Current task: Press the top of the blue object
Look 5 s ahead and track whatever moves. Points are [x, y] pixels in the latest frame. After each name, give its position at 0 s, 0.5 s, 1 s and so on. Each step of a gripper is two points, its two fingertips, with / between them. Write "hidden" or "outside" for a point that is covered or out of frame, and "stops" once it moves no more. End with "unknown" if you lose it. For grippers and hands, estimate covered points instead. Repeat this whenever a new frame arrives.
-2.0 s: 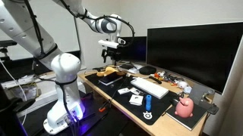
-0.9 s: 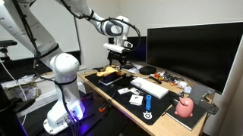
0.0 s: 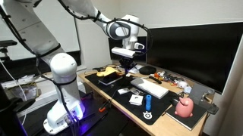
gripper: [127, 74]/[126, 74] [131, 75]/[131, 75] [137, 79]/[137, 79] [144, 82]/[144, 82] [144, 82]/[144, 82] [143, 83]/[143, 83] [144, 86]/[144, 85] [147, 88]/[147, 88] [149, 92]/[149, 92] [150, 95]/[149, 95] [150, 96]/[150, 96]

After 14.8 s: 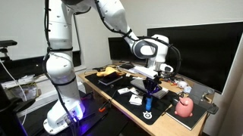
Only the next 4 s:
gripper: [150, 97]/[149, 97] [149, 97]/[149, 97] [149, 97]/[149, 97] [149, 97]/[149, 97] [149, 95]/[149, 95] [149, 91]/[149, 90] [150, 89]/[145, 85] [153, 87]/[140, 80] [153, 85]/[140, 78]

